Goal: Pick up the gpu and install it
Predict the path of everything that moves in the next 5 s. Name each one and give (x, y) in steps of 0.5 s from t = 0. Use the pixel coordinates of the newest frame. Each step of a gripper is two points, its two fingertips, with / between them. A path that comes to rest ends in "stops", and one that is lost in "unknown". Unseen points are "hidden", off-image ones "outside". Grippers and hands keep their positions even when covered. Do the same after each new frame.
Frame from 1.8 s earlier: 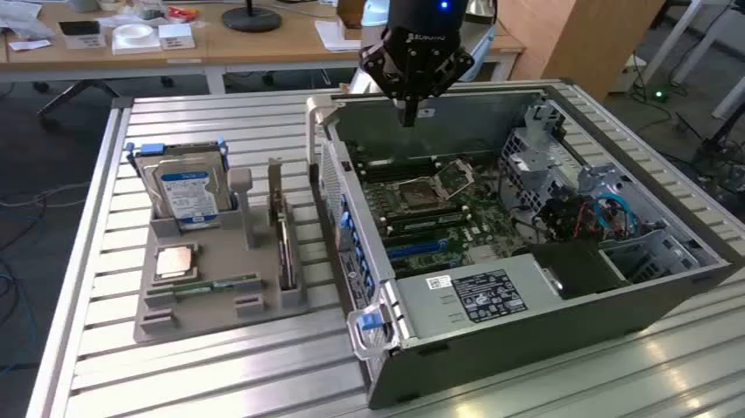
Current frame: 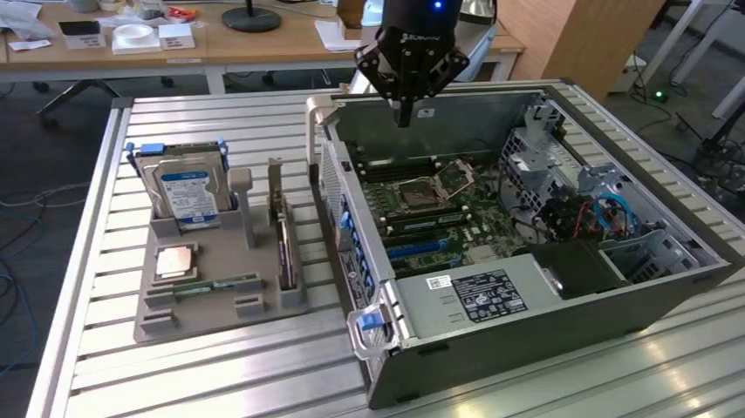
gripper: (400, 124)/(399, 124) (386, 125)/(386, 125) (370, 126)/(369, 127) (353, 128)/(353, 128) (338, 129)/(338, 129) (325, 130)/(324, 130) (312, 132)/(311, 132) (297, 133)/(297, 133) (283, 134)/(282, 134) (273, 136)/(272, 136) (268, 136)/(267, 136)

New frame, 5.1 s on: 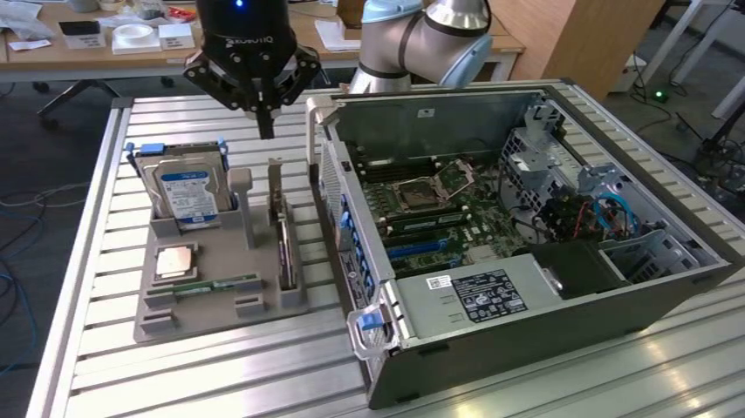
gripper: (267, 136)/(267, 136) (267, 137)/(266, 137) (267, 141)/(267, 141) (265, 146)/(265, 146) (263, 150)/(262, 150) stops

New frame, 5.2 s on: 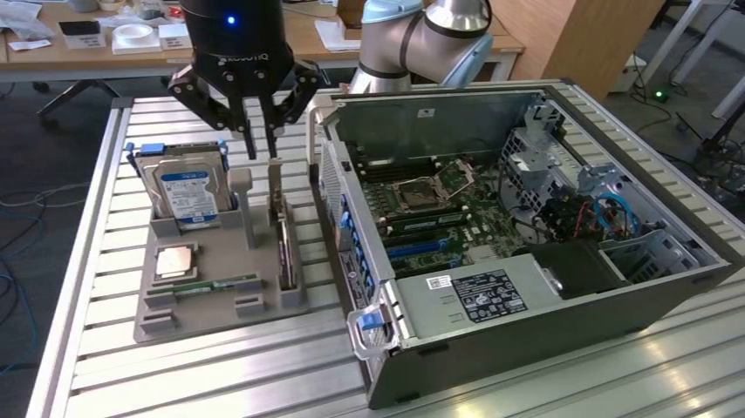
gripper: (268, 155)/(259, 156) (275, 154)/(251, 156) (279, 156)/(248, 158) (279, 162)/(249, 165) (280, 168)/(250, 171) (280, 174)/(251, 177) (281, 180)/(252, 183) (281, 186)/(253, 189) (282, 191)/(254, 194) (282, 196)/(254, 199) (283, 201)/(255, 204)

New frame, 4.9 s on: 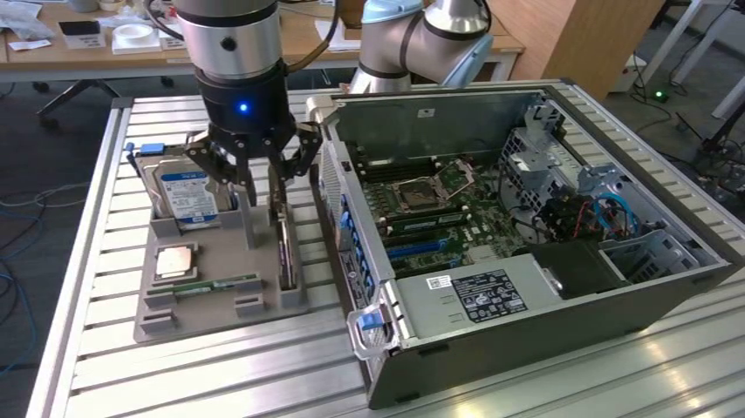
gripper: (282, 200)/(255, 203) (283, 204)/(256, 207) (283, 207)/(256, 210) (283, 211)/(257, 213) (284, 214)/(257, 217) (284, 214)/(258, 217) (284, 214)/(258, 217) (285, 214)/(259, 217) (286, 217)/(260, 219) (286, 221)/(260, 224) (287, 223)/(261, 226)

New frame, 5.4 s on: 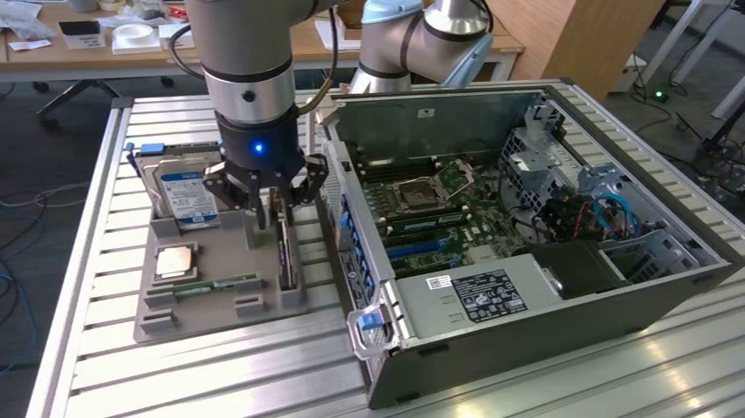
gripper: (290, 223)/(264, 225) (290, 226)/(265, 228) (291, 228)/(266, 231) (292, 229)/(267, 231) (293, 233)/(268, 236) (293, 238)/(269, 240) (293, 241)/(269, 244) stops

